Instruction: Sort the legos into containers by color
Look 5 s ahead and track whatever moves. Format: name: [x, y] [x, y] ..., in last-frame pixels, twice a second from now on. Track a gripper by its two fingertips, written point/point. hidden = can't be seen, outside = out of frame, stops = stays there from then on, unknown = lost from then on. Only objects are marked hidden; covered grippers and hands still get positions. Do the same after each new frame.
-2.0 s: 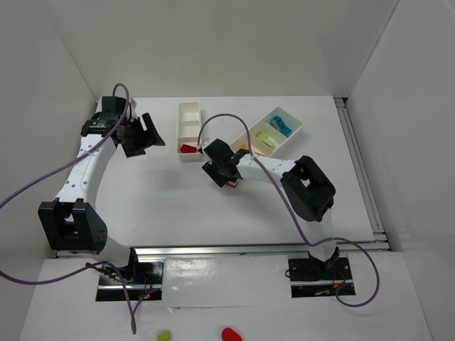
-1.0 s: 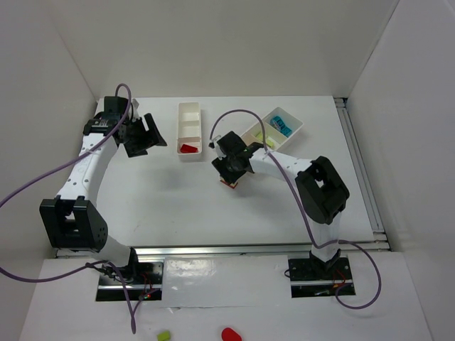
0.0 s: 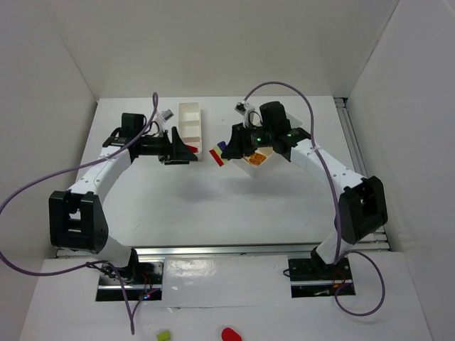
red lego brick: [216, 158] [210, 158] [209, 159] [208, 158] [206, 158] [200, 152] [195, 148] [191, 145] stops
lime green lego brick: [223, 158] [218, 158] [224, 157] [233, 154] [241, 152] [246, 151] [245, 151] [243, 154] [236, 160] [233, 164] [231, 164]
lime green lego brick: [218, 150] [212, 151] [219, 149] [228, 146] [237, 143] [243, 141] [242, 141] [239, 144] [233, 148] hidden hidden
dark blue lego brick: [224, 148] [218, 148] [224, 148] [234, 146] [244, 144] [248, 143] [248, 143] [245, 146] [239, 153] [235, 158] [232, 155]
robot's left gripper: [190, 162]/[197, 158] [209, 162]/[211, 163] [212, 162]/[213, 162] [214, 164]/[214, 164] [208, 161]/[209, 161] [192, 143]/[197, 140] [187, 143]/[202, 133] [193, 140]/[208, 134] [227, 153]/[230, 152] stops
robot's right gripper: [222, 156]/[226, 154] [217, 155]/[219, 154] [216, 157]/[218, 156] [214, 158]/[216, 157] [233, 150]/[236, 150] [242, 146]/[247, 146] [242, 149]/[248, 149] [239, 149]/[244, 149] [231, 156]/[234, 156] [227, 160]/[229, 160] [226, 160]/[230, 160]

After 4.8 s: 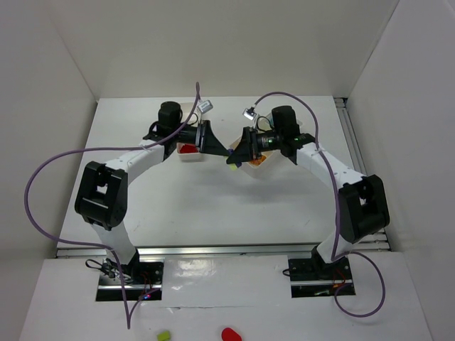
lime green lego brick: [233, 165] [229, 162] [223, 154] [218, 147] [215, 143] [213, 141] [213, 145] [213, 149] hidden hidden [261, 136]
lime green lego brick: hidden [223, 156] [218, 150] [211, 143] [209, 139] [207, 137] [205, 137] [203, 136] [199, 138] [196, 141] [200, 137]
dark blue lego brick: [235, 158] [228, 151] [221, 146] [215, 138] [213, 135] [211, 132] [210, 133] [210, 133] [206, 136] [204, 139] [208, 136]
robot's left gripper: [229, 155]/[229, 155] [224, 152]/[224, 152] [213, 147]/[214, 145] [208, 141]/[210, 138] [206, 136]/[208, 134] [203, 134]/[205, 132] [202, 136]/[204, 133] [200, 136]/[202, 133] [195, 134]/[197, 131] [193, 141]/[196, 138] [195, 135]/[198, 132]
robot's right gripper: [226, 161]/[229, 161] [225, 159]/[231, 159] [225, 155]/[233, 156] [214, 144]/[221, 148] [211, 144]/[215, 146] [212, 139]/[215, 143] [212, 141]/[213, 144] [207, 149]/[211, 150] [254, 131]/[261, 132] [262, 132]/[269, 134] [256, 129]/[272, 132]

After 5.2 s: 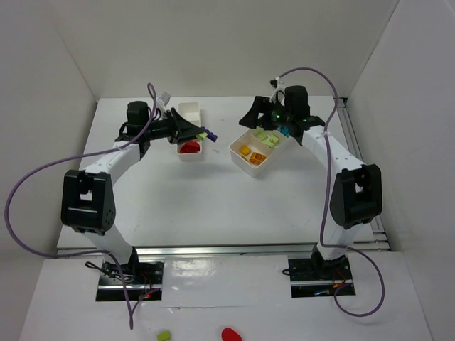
lime green lego brick: [201, 136] [204, 140] [203, 142] [202, 143] [199, 145] [167, 133] [157, 135] [156, 137] [197, 133] [245, 133] [270, 138]
dark blue lego brick: [210, 134] [212, 140] [211, 141] [215, 135] [229, 121] [197, 118] hidden hidden [196, 130] stops
robot's left gripper: [200, 135]/[202, 132] [203, 138]/[204, 135] [203, 140]/[204, 138] [202, 140]/[203, 138] [198, 143]/[200, 141] [160, 129]/[165, 126] [151, 133]/[157, 130] [149, 135]/[155, 133] [184, 133]/[190, 131] [249, 127]/[255, 127] [261, 131]/[274, 132]
robot's right gripper: [240, 123]/[254, 124] [219, 142]/[225, 140] [213, 148]/[215, 147] [211, 148]/[212, 148] [230, 132]/[234, 133] [192, 126]/[199, 124] [188, 131]/[195, 128] [181, 130]/[198, 122] [234, 96]/[259, 96] [310, 149]/[331, 162] [318, 157]/[338, 172]

